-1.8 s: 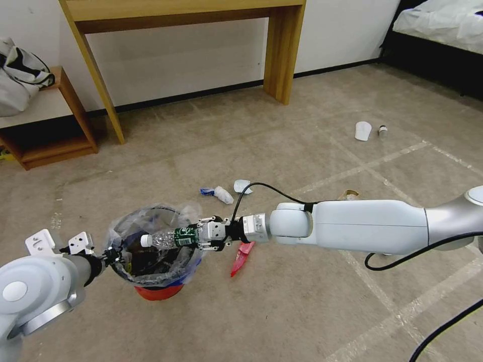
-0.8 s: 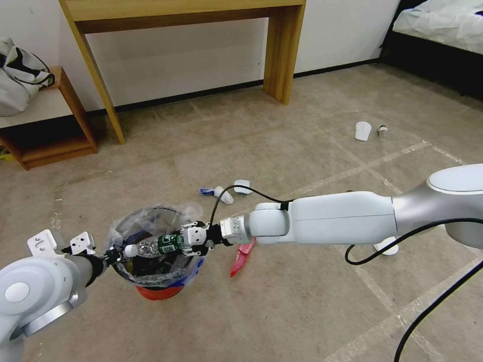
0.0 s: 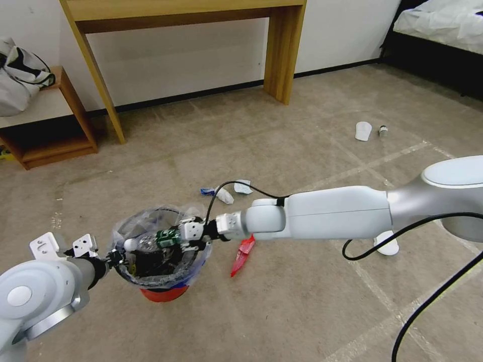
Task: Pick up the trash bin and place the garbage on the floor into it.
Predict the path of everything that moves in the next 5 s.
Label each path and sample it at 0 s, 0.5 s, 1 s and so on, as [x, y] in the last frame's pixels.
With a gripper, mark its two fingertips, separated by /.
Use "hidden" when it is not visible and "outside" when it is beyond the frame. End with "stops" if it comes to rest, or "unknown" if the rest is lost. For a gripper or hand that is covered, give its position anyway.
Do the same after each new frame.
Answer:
red trash bin with liner: [160, 253] [158, 253] [158, 251] [158, 250] [159, 252] [159, 256] [159, 258] [160, 256] [158, 256] [155, 256] [152, 258]
water bottle with green label: [158, 240] [177, 227] [172, 230] [167, 232] [167, 232] [170, 230] [171, 229] [165, 234] [158, 250] [158, 258] [155, 263]
robot's right gripper: [168, 234]/[169, 246] [186, 221]/[187, 233] [179, 223]/[181, 236] [172, 227]/[175, 239] [176, 222]/[179, 234] [177, 219]/[181, 230] [181, 220]/[185, 231] [172, 217]/[181, 238] [163, 209]/[176, 241] [155, 204]/[166, 239] [138, 186]/[148, 225]

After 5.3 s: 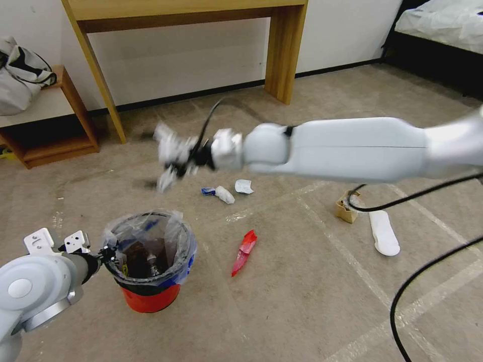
crumpled clear plastic wrap: [353, 204] [353, 204] [353, 204] [353, 204] [353, 204] [353, 204] [353, 204] [337, 199] [311, 191] [300, 189] [299, 191]
robot's right gripper: [138, 137]/[138, 183] [325, 87]/[291, 103] [382, 140]/[344, 144] [406, 173]/[366, 172] [419, 202]/[376, 197] [445, 228]/[397, 218] [445, 232]/[397, 222] [443, 231]/[396, 221] [440, 230]/[393, 221] [438, 228]/[391, 220] [429, 228]/[383, 221]

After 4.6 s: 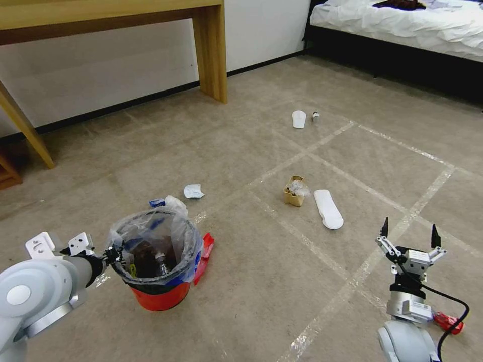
red trash bin with liner: [157, 258] [156, 257] [155, 257] [154, 258] [152, 258] [153, 259] [154, 259] [154, 258] [150, 256] [146, 255] [144, 254]
water bottle with green label: [162, 263] [161, 263] [160, 263] [158, 264] [156, 263] [156, 264] [158, 265] [158, 264] [153, 262] [150, 261] [149, 261]
crumpled clear plastic wrap: [299, 189] [299, 191] [304, 205] [312, 232] [312, 249] [289, 241] [282, 240] [283, 245] [286, 262] [288, 271] [288, 271]
robot's left gripper: [119, 256]/[121, 255] [119, 256]/[121, 255] [118, 255]/[120, 254] [117, 255]/[118, 254] [115, 255]/[117, 254] [116, 256]/[117, 255] [117, 256]/[119, 255] [117, 256]/[119, 255] [115, 255]/[116, 254] [109, 254]/[111, 253] [108, 254]/[109, 252]
robot's right gripper: [436, 228]/[389, 220] [429, 228]/[383, 221] [425, 225]/[379, 219] [419, 226]/[375, 220] [414, 222]/[370, 217] [410, 221]/[367, 216] [406, 221]/[363, 217] [402, 222]/[360, 219] [400, 221]/[358, 219] [398, 219]/[356, 217] [399, 204]/[358, 206]

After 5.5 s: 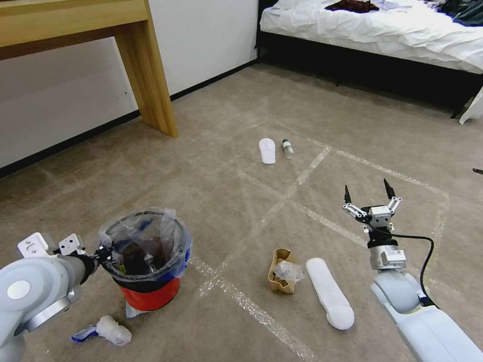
red trash bin with liner: [146, 257] [145, 258] [145, 258] [146, 259] [146, 260] [149, 264] stops
robot's right gripper: [387, 181]/[348, 187] [368, 181]/[335, 193] [340, 210]/[322, 231] [322, 238]/[316, 264] [308, 246]/[303, 272] [306, 248]/[299, 274] [296, 250]/[290, 276] [293, 253]/[286, 279] [295, 254]/[287, 279] [294, 255]/[286, 278] [290, 256]/[282, 277]

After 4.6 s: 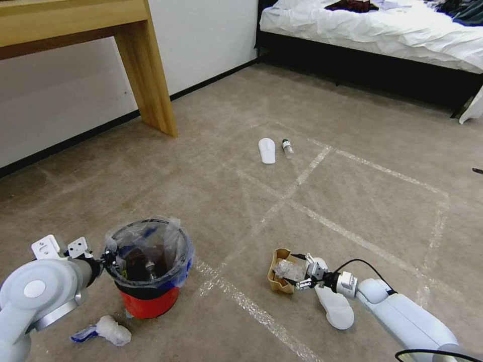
red trash bin with liner: [149, 266] [149, 266] [153, 267] [154, 267] [153, 265] [154, 259] [157, 257] stops
water bottle with green label: [151, 271] [151, 271] [154, 271] [155, 271] [155, 270] [157, 264] [160, 262] stops
crumpled clear plastic wrap: [288, 271] [288, 269] [287, 267] [293, 250] [296, 197] [273, 142] [210, 156] [167, 184] [151, 203] [153, 214] [158, 223]
robot's left gripper: [113, 260]/[114, 260] [114, 260]/[115, 260] [117, 261]/[119, 261] [119, 261]/[121, 260] [117, 261]/[119, 260] [117, 254]/[119, 253] [121, 252]/[122, 251] stops
robot's right gripper: [293, 255]/[285, 278] [288, 257]/[281, 276] [285, 261]/[283, 267] [288, 255]/[288, 255] [298, 204]/[298, 204] [285, 129]/[285, 129] [213, 148]/[213, 148] [168, 183]/[168, 184] [151, 197]/[151, 197] [151, 216]/[151, 216] [161, 224]/[159, 228]

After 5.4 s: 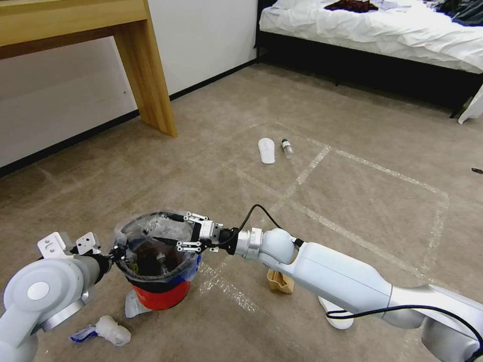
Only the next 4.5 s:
crumpled clear plastic wrap: [162, 230] [160, 261] [157, 267] [156, 267] [156, 268] [157, 269] [157, 271] [157, 274] stops
robot's right gripper: [165, 216]/[159, 238] [166, 205]/[154, 244] [164, 194]/[151, 234] [235, 123]/[211, 153] [281, 134]/[256, 155] [291, 168]/[267, 182] [296, 202]/[273, 215] [296, 215]/[271, 225] [291, 216]/[272, 236] [296, 237]/[287, 262]

